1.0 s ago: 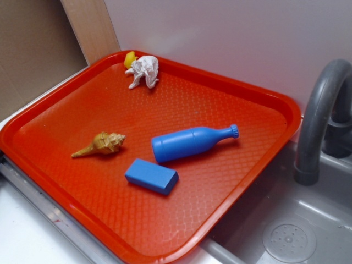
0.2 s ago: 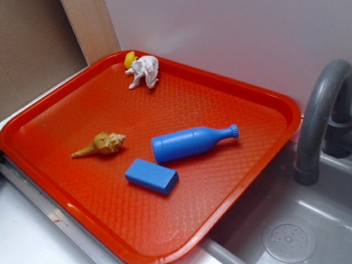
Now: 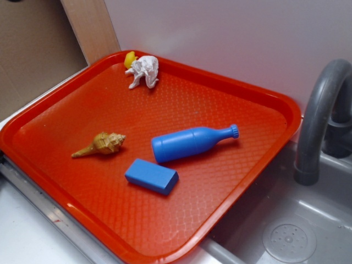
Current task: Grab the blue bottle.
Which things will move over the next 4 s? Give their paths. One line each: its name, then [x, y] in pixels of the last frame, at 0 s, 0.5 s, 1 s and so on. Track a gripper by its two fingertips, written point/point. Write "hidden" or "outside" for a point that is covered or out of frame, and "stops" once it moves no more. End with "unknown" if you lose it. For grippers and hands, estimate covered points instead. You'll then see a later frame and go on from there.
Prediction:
blue plastic bottle: [191, 143] [191, 143] [191, 143] [191, 143] [191, 142] [189, 138] [188, 135] [101, 69] [15, 3]
robot's right gripper: outside outside/[103, 23] [155, 59]/[157, 87] [174, 100]/[178, 131] [174, 133]/[176, 164] [176, 143]/[177, 169] [171, 129]/[177, 154] [95, 31]/[105, 49] outside/[37, 1]

